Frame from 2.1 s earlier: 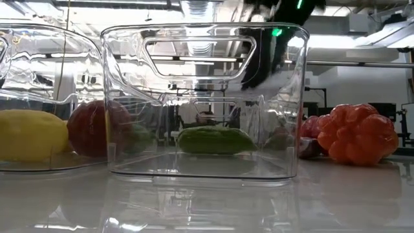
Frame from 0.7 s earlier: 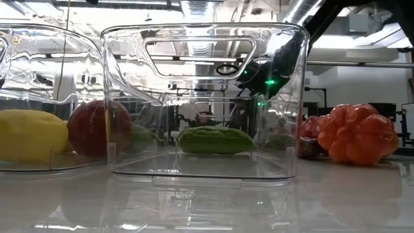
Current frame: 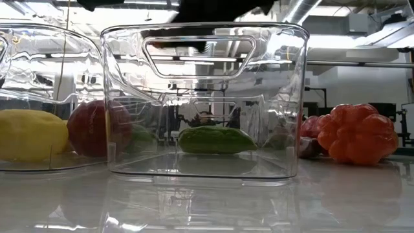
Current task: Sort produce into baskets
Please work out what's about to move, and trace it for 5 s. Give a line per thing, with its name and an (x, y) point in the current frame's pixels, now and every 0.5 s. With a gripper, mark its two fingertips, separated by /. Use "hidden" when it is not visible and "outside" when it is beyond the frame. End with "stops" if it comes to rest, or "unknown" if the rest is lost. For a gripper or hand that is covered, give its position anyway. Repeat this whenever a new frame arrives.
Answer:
large red bell pepper: (317, 135) (317, 135) (317, 135) (317, 135) (317, 135) (317, 135) (317, 135) (317, 135) (317, 135) (317, 135) (312, 126)
robot's left gripper: (124, 1)/outside (128, 5)/outside (130, 6)/outside (130, 6)/outside (127, 14)/(119, 4) (127, 14)/(118, 4) outside stops
robot's right gripper: (157, 39)/(158, 45) (128, 40)/(136, 54) (235, 84)/(245, 81) (265, 127)/(280, 127) (274, 150)/(288, 148) (237, 103)/(248, 108) (140, 10)/(152, 32) (93, 37)/(113, 57) (197, 59)/(206, 61) (293, 94)/(305, 92) (309, 138)/(323, 134)

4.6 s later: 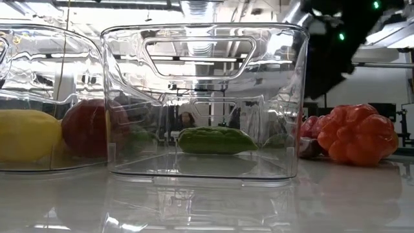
large red bell pepper: (317, 135) (310, 124) (304, 113) (249, 31) (238, 106) (234, 130) (232, 131) stops
dark purple eggplant: (308, 148) (308, 148) (308, 148) (308, 148) (308, 148) (308, 148) (310, 147) (316, 134) (255, 33) (213, 115) (205, 141)
orange-red lobed pepper: (356, 135) (356, 135) (356, 135) (356, 135) (356, 135) (356, 135) (361, 135) (382, 135) stops
robot's right gripper: (300, 103)/(313, 100) (310, 139)/(324, 135) (291, 120)/(303, 120) outside/(234, 20) (231, 30)/(236, 60) (298, 113)/(314, 118) (295, 151)/(311, 147) (303, 141)/(309, 139) (225, 0)/(225, 19) (201, 29)/(203, 51) (331, 78)/(328, 90)

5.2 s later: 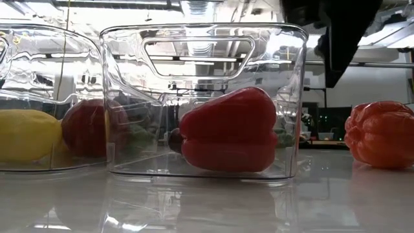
orange-red lobed pepper: (383, 135) (383, 135) (379, 128) (374, 119) (334, 87) (232, 65) hidden hidden hidden hidden hidden
yellow-orange potato: hidden hidden hidden hidden (387, 141) (387, 141) (387, 141) (387, 141) (319, 93) (252, 45) (188, 81)
robot's right gripper: (339, 71)/(332, 87) (342, 72)/(377, 86) (365, 104)/(406, 104) (365, 136)/(389, 127) (318, 82)/(337, 88) (220, 29)/(241, 55) (366, 87)/(370, 81) (389, 117)/(399, 107) (389, 142)/(396, 130) (271, 53)/(284, 67) (254, 37)/(272, 78)

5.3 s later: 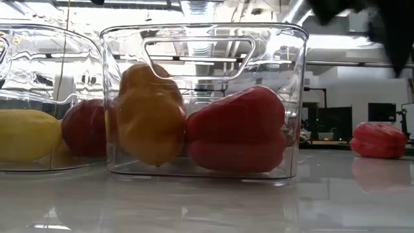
yellow-orange potato: (151, 115) (155, 124) (158, 131) stops
pinkish-red bell pepper: (378, 140) (378, 140) (378, 140) (378, 140) (378, 140) (378, 140) (378, 140) (378, 140) (336, 110) (284, 72) (243, 69)
robot's right gripper: (405, 58)/(405, 77) outside outside outside (244, 34)/(252, 47) (259, 66)/(272, 80) (352, 98)/(363, 91) (370, 120)/(386, 107) (365, 141)/(381, 130) (300, 95)/(316, 107) (225, 42)/(238, 74)

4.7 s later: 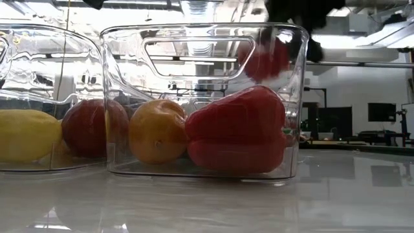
pinkish-red bell pepper: (263, 57) (230, 78) (197, 98) stops
robot's left gripper: outside outside outside (96, 1)/outside (99, 13)/outside (102, 18)/(99, 0) (107, 35)/(96, 16) (110, 58)/(102, 46) stops
robot's right gripper: (259, 47)/(272, 72) (221, 44)/(236, 81) (268, 43)/(276, 64) (295, 57)/(300, 78) (305, 68)/(308, 89) (310, 71)/(311, 89) (308, 73)/(311, 89) (309, 79)/(312, 94) (310, 84)/(313, 97) stops

